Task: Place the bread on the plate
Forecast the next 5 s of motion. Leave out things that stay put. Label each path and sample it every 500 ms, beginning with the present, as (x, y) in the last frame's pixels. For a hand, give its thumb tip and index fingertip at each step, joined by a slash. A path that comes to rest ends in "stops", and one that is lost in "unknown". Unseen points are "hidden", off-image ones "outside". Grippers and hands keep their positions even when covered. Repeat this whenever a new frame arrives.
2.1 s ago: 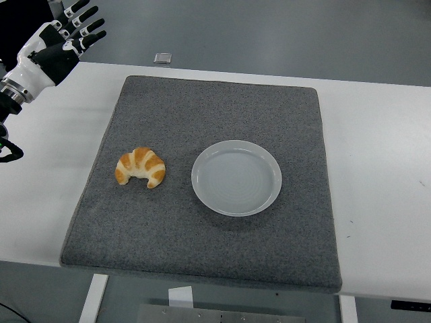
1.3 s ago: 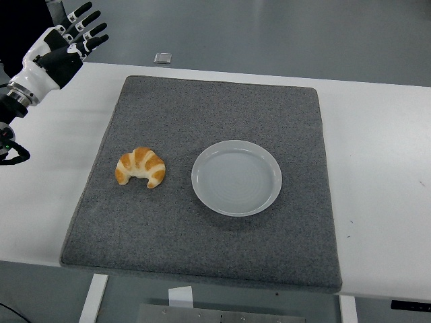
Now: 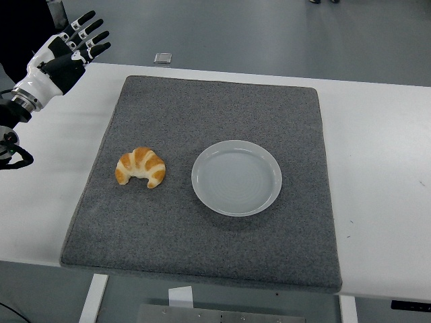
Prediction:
golden croissant: (140, 166) (140, 166) (140, 166) (140, 166) (140, 166) (140, 166) (141, 164) (143, 160) (140, 151) (131, 133) (114, 64)
black and white robot hand: (110, 44)/(94, 12) (140, 92)/(138, 41) (130, 114)/(149, 59) (121, 140)/(155, 88) (125, 168)/(159, 121) (138, 186)/(168, 141) (146, 184)/(170, 148) (148, 175)/(166, 154) (145, 165)/(163, 148) (136, 147)/(154, 129) (121, 80)/(139, 60)

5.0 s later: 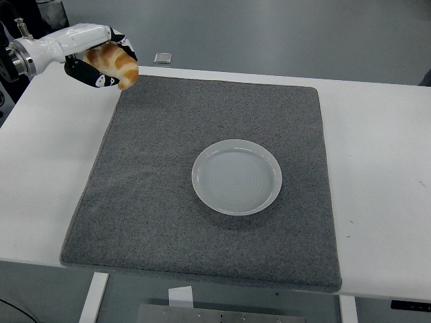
golden croissant: (112, 65) (154, 40) (235, 74) (249, 122) (242, 160) (236, 172) (233, 174) (234, 177) (237, 174) stops
black and white robot hand: (119, 81)/(137, 61) (160, 58)/(181, 36) (238, 92)/(264, 74) (250, 137)/(276, 122) (243, 172)/(267, 159) (238, 184)/(260, 170) (236, 188)/(257, 173) (238, 191)/(259, 176) (239, 186)/(266, 163) (230, 183)/(266, 137) (219, 102)/(236, 45)

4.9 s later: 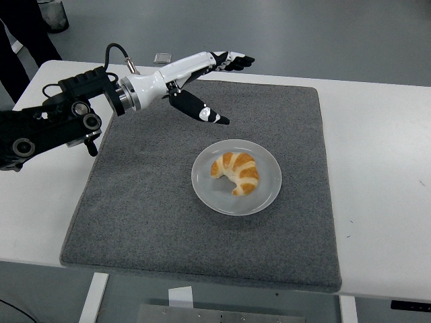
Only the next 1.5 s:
black and white robot hand: (229, 122)/(255, 60) (189, 41)/(182, 2) (139, 1)/(122, 0) (119, 21)/(103, 0)

